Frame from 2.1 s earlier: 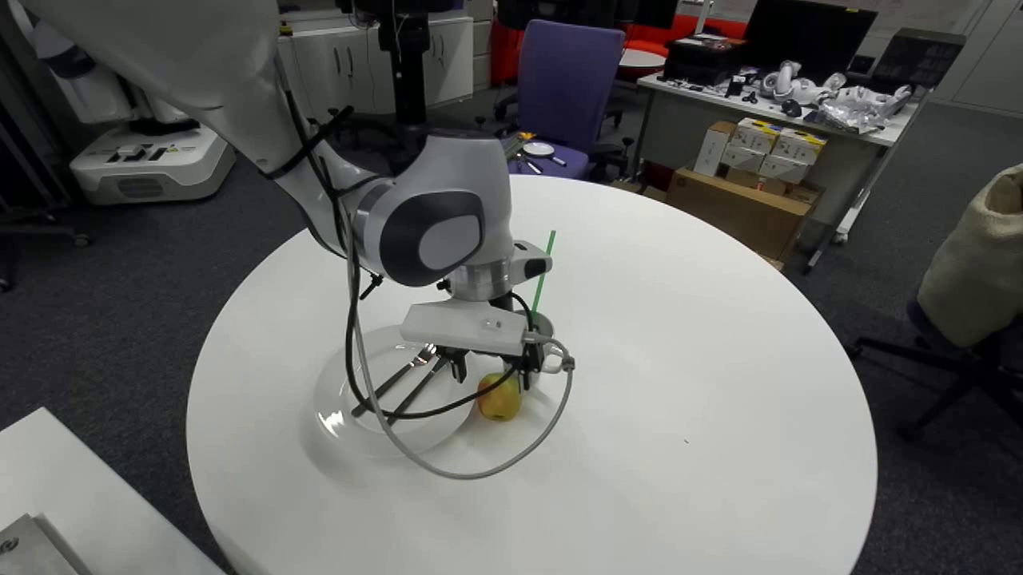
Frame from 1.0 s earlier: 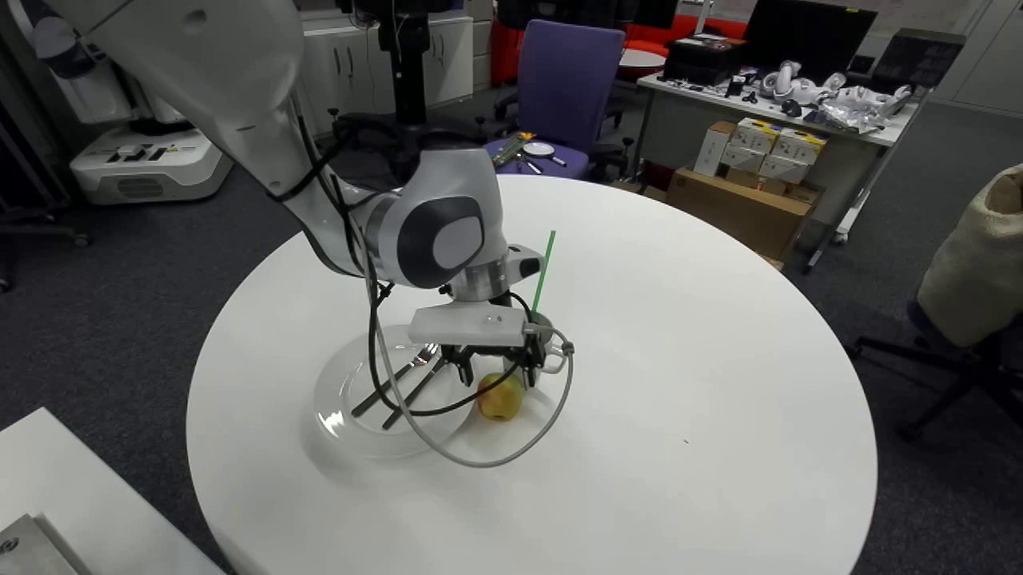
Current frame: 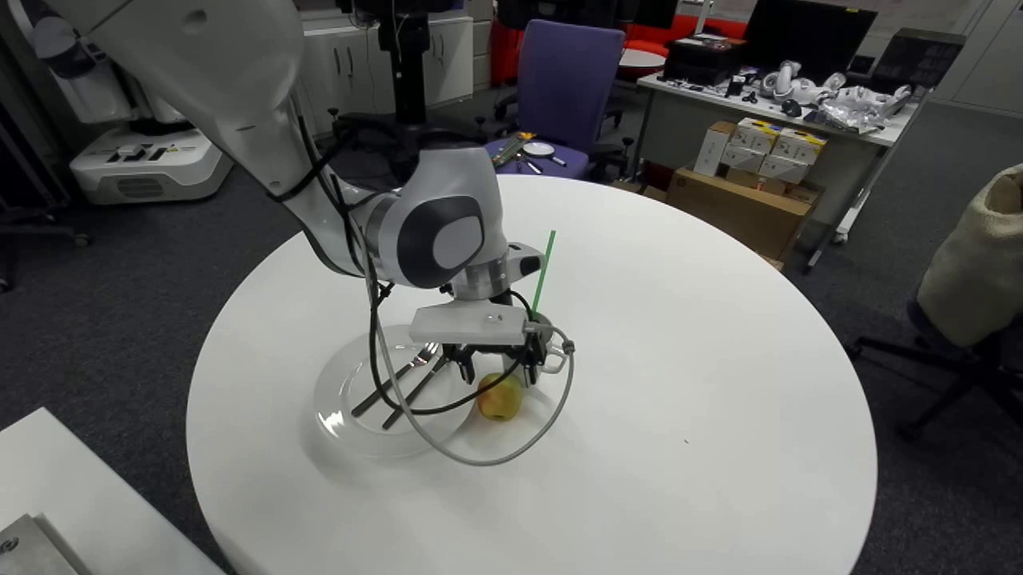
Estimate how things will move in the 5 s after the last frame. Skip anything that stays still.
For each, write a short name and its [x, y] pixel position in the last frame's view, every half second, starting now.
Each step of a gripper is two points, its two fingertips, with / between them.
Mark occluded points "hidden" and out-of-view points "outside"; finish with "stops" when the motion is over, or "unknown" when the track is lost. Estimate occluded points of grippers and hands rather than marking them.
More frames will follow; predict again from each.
yellow-red apple: [499, 398] [499, 398] [499, 398] [499, 398] [499, 398] [499, 398] [505, 398] [511, 399] [518, 403] [523, 417] [529, 431]
gripper: [529, 383]/[474, 381] [528, 384]/[474, 382] [536, 393]/[481, 386] [541, 395]/[486, 384] [544, 393]/[489, 381] [537, 401]/[483, 387] [534, 412]/[494, 400] [542, 409]/[505, 392] [544, 411]/[508, 390] [548, 429]/[511, 408] [551, 444]/[514, 422]

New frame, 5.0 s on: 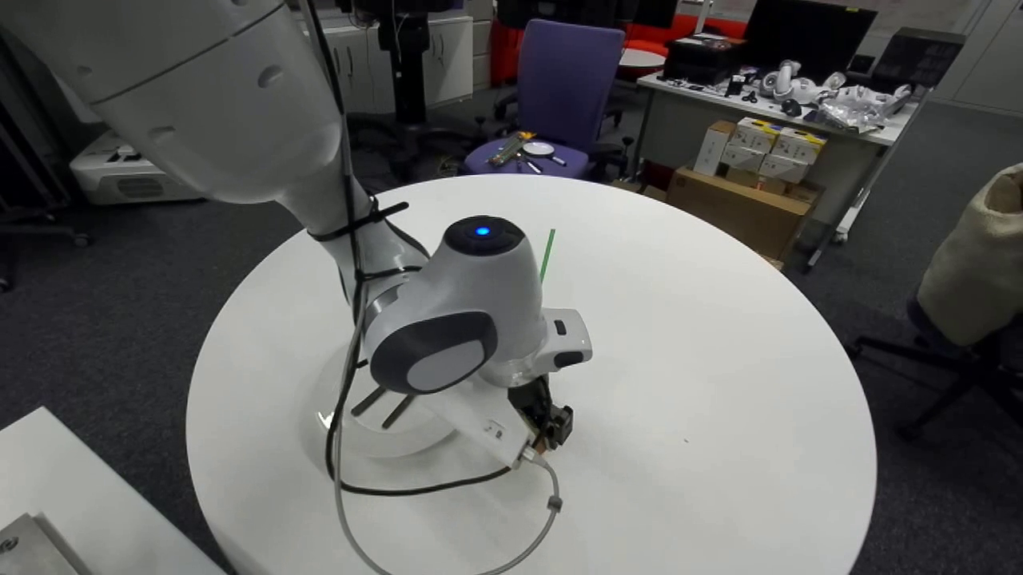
yellow-red apple: [529, 431] [533, 430] [539, 412] [542, 405] [535, 413] [540, 414] [550, 413] [566, 420] [554, 417] [540, 414] [541, 413]
gripper: [551, 444]/[514, 422] [553, 441]/[519, 417] [559, 423]/[527, 399] [566, 408]/[538, 385] [551, 427]/[524, 405] [546, 424]/[516, 402] [550, 425]/[512, 395] [550, 427]/[511, 394] [553, 426]/[512, 388] [583, 440]/[540, 394] [615, 444]/[572, 395]

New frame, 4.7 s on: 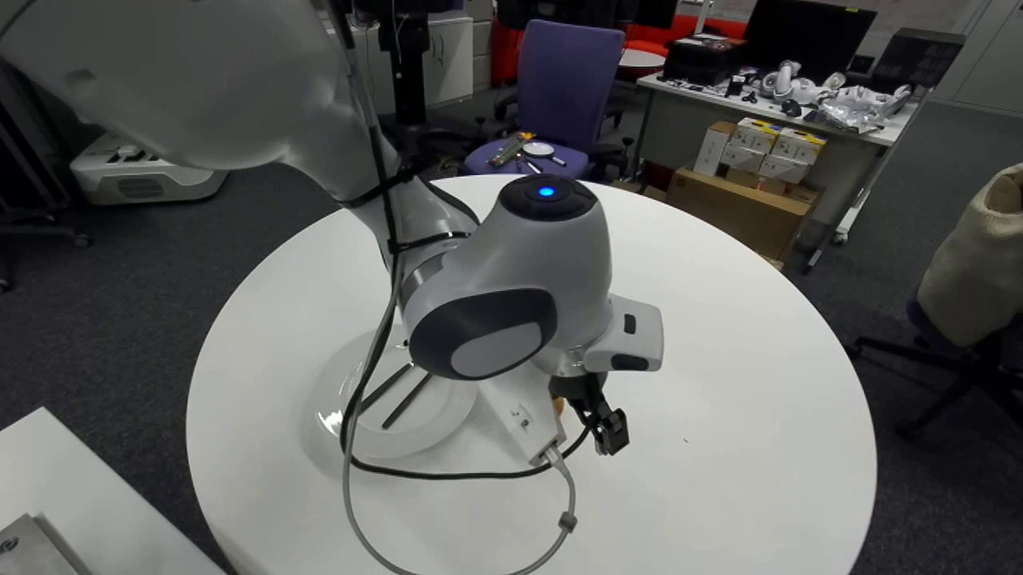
gripper: [604, 448]/[561, 399] [606, 437]/[567, 389] [568, 434]/[545, 384] [565, 437]/[552, 383] [564, 432]/[554, 393] [561, 423]/[557, 405] [561, 415]/[561, 414] [563, 417]/[563, 417] [569, 413]/[568, 413] [563, 399]/[563, 399] [548, 399]/[548, 399]

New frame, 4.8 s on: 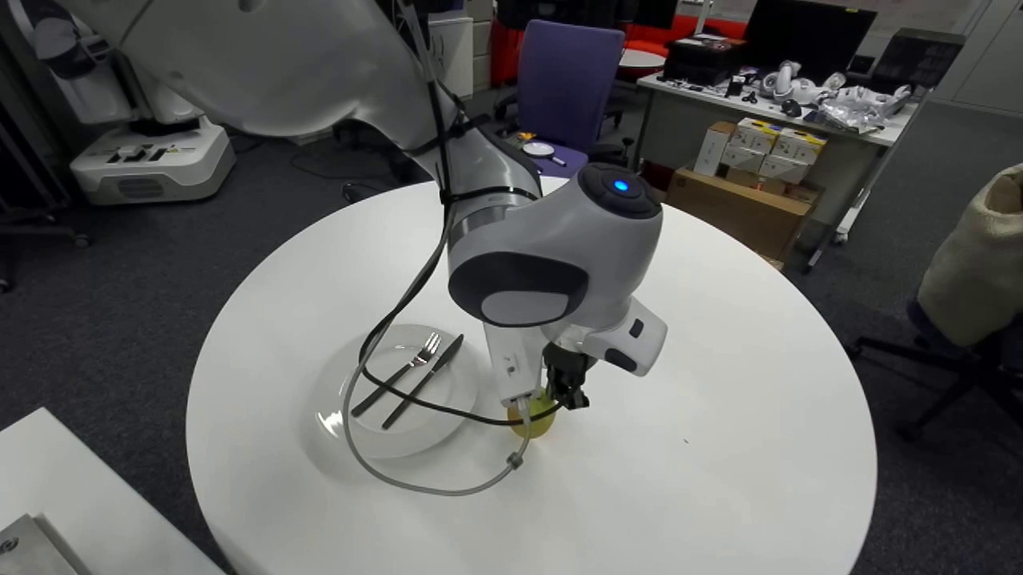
yellow-red apple: [531, 415] [519, 415] [511, 415] [513, 415] [508, 404] stops
gripper: [554, 397]/[554, 397] [534, 400]/[534, 399] [534, 397]/[534, 397] [538, 407]/[531, 392] [539, 427]/[520, 383] [540, 431]/[519, 380] [559, 418]/[534, 366] [580, 398]/[557, 345] [583, 370]/[580, 314] [586, 361]/[578, 305] [562, 308]/[531, 265]

